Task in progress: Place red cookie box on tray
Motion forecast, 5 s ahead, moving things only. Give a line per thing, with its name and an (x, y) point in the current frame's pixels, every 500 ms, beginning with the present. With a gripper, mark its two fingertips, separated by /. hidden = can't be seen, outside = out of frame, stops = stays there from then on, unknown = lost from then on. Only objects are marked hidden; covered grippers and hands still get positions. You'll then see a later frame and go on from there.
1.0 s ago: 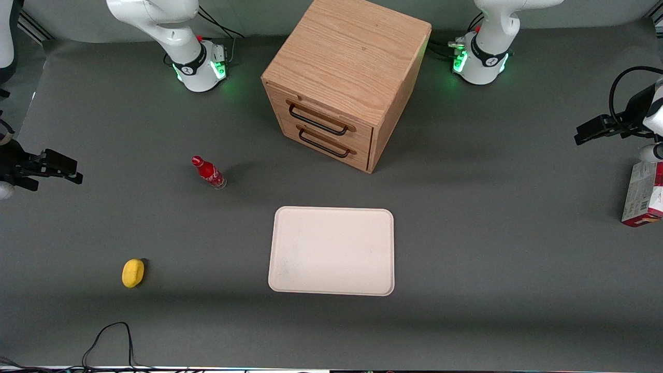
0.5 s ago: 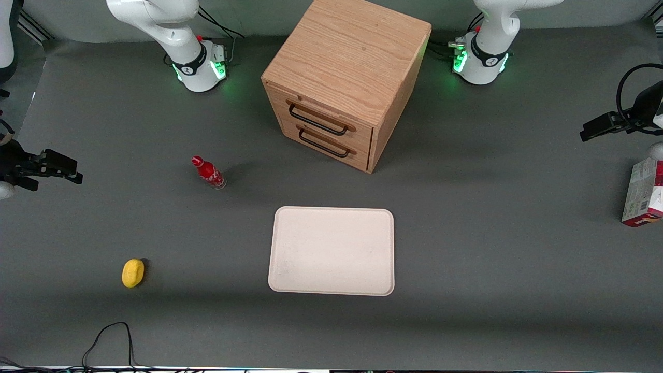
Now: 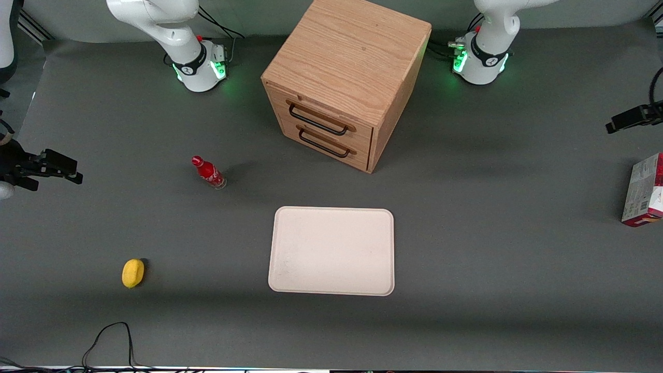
red cookie box: (647, 190) (647, 190) (647, 190) (647, 190) (647, 190) (647, 190) (647, 190) (646, 189) (626, 187) (583, 186) (540, 185)
right gripper: (607, 130)/(612, 119) outside outside outside outside (642, 174)/(652, 166) (641, 177)/(650, 169) (644, 181)/(651, 173) (627, 181)/(634, 173) (583, 179)/(589, 170) (539, 177)/(544, 167)

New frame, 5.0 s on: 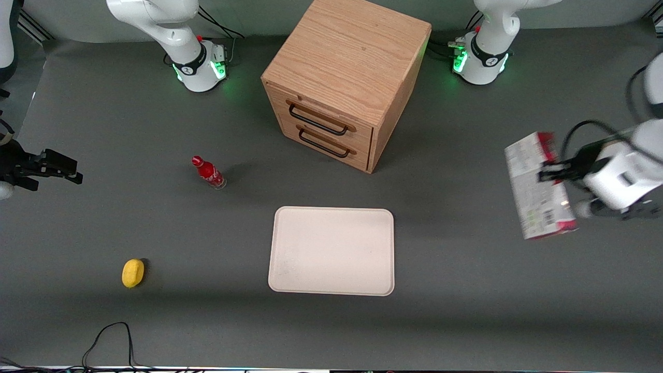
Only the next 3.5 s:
red cookie box: (540, 185) (467, 219) (395, 252) (387, 256) (380, 254) stops
right gripper: (539, 177)/(544, 167) (457, 209)/(469, 205) (376, 241)/(394, 242) (371, 246)/(388, 247) (366, 242)/(383, 245) (363, 244)/(385, 245) (412, 234)/(432, 234) (458, 218)/(477, 218)

